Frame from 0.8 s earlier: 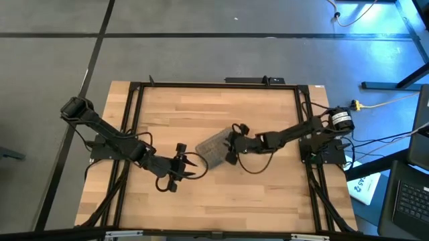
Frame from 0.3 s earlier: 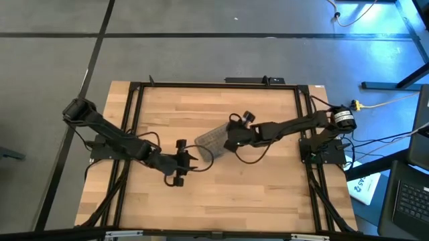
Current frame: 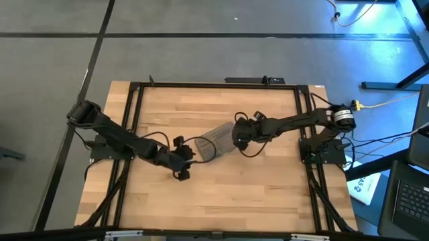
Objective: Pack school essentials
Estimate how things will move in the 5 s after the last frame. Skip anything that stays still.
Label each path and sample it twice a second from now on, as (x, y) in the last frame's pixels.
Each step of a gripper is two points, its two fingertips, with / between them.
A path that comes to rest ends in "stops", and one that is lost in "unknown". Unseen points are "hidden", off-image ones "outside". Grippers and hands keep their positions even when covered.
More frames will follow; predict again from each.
robot's left gripper: (196, 155)/(197, 161) (196, 149)/(198, 155) (196, 143)/(197, 149) (194, 141)/(195, 146) (188, 141)/(188, 143) (168, 143)/(168, 143) (165, 153)/(165, 153) (163, 150)/(163, 150) stops
robot's right gripper: (243, 129)/(245, 125) (242, 138)/(243, 134) (242, 145)/(243, 141) (241, 146)/(243, 142) (242, 141)/(242, 140) (244, 142)/(244, 142) (252, 151)/(252, 151) (258, 151)/(258, 151) (263, 151)/(263, 151) (265, 155)/(265, 155) (265, 160)/(265, 159)

